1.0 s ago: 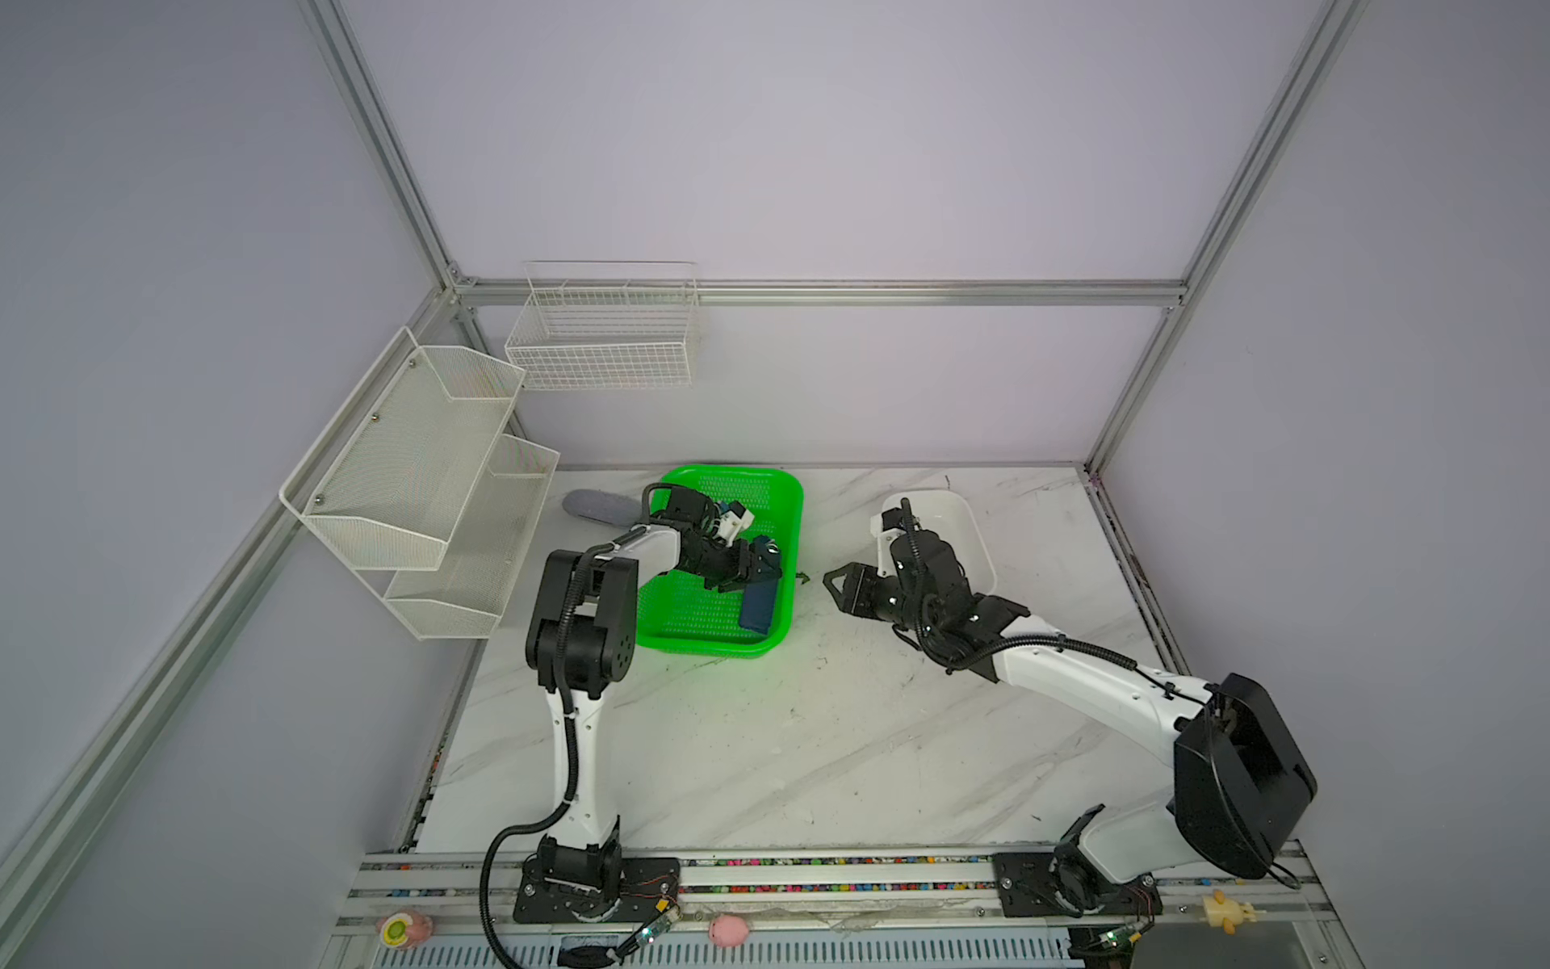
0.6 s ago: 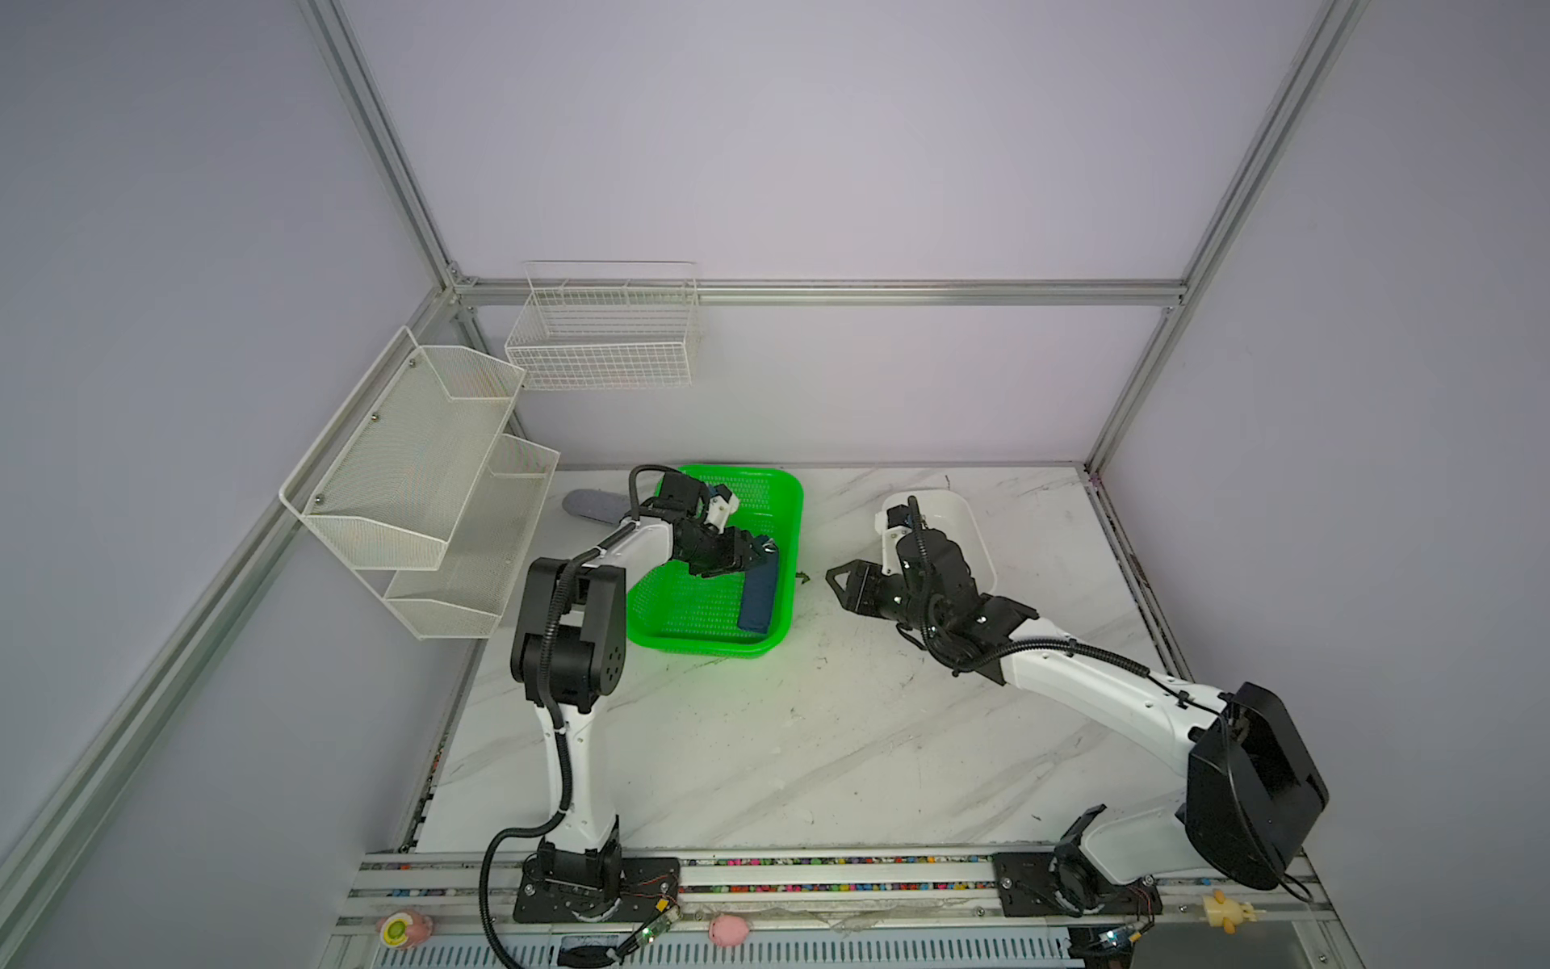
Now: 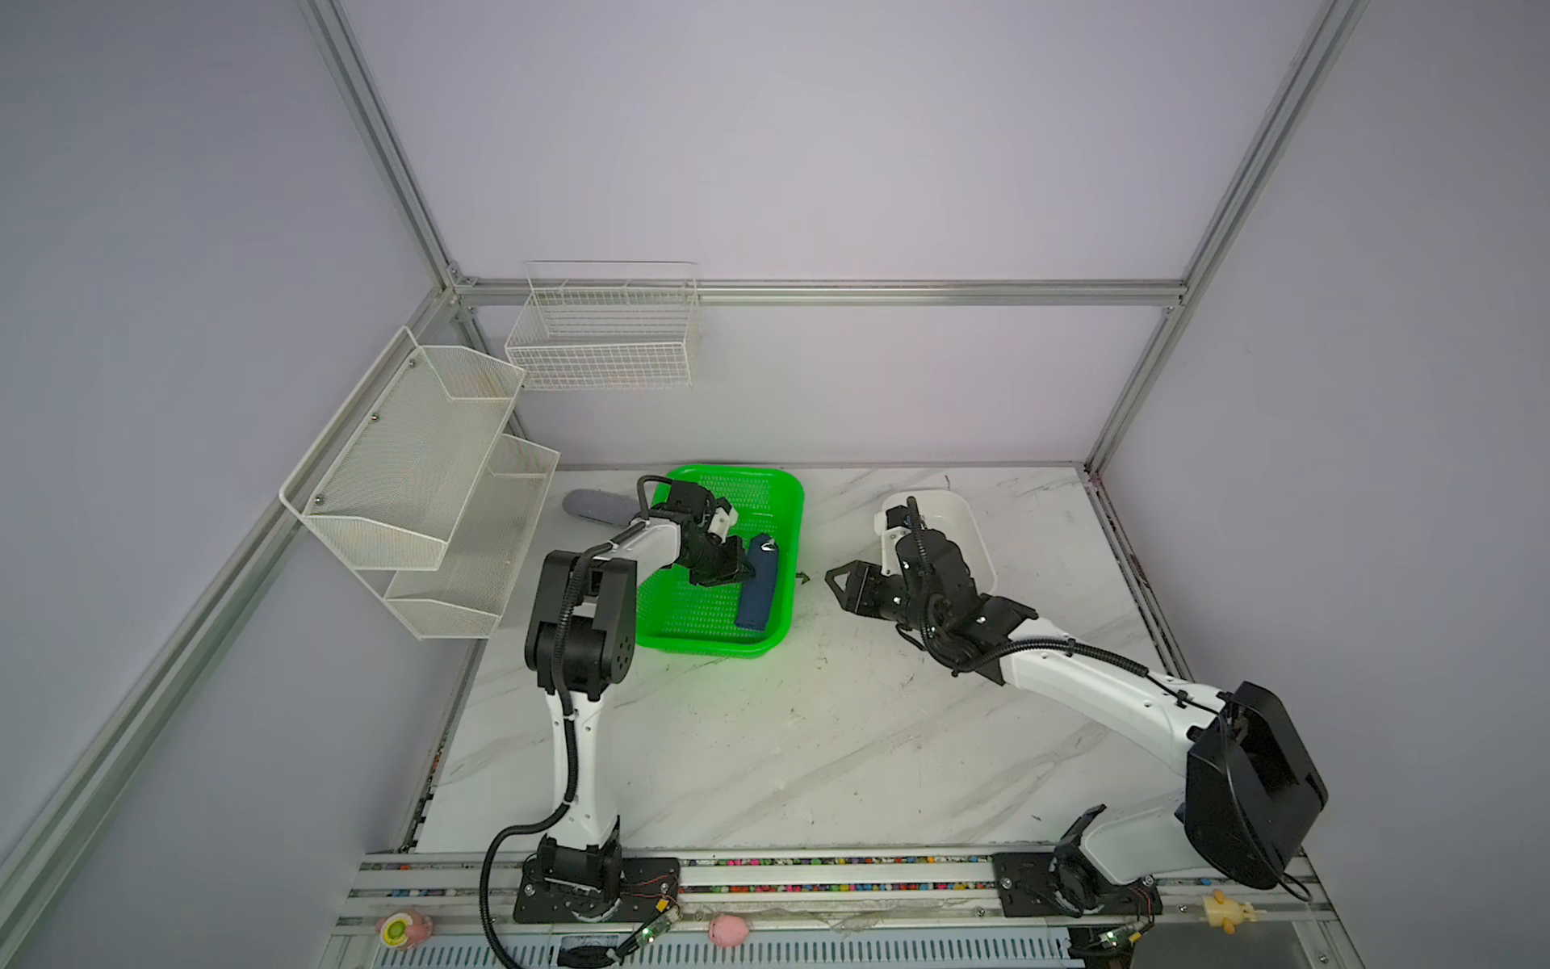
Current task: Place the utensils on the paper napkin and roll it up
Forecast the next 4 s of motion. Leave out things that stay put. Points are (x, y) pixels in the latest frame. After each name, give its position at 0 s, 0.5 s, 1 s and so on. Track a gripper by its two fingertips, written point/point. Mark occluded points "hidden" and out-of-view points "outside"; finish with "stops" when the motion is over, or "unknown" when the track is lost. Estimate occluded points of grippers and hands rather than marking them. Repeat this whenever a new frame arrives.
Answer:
robot's left gripper: (746, 576)/(755, 574) (751, 577)/(759, 575) (739, 548)/(759, 544) (680, 566)/(717, 564) (568, 622)/(637, 602) (559, 638)/(626, 620) (576, 612)/(641, 599) (579, 597)/(643, 587) (578, 587)/(640, 575)
robot's right gripper: (826, 575)/(847, 580) (831, 577)/(852, 581) (868, 555)/(897, 560) (945, 565)/(1011, 577) (1033, 592)/(1099, 617) (989, 573)/(1051, 582) (980, 575)/(1038, 577) (990, 550)/(1049, 559) (990, 553)/(1049, 562)

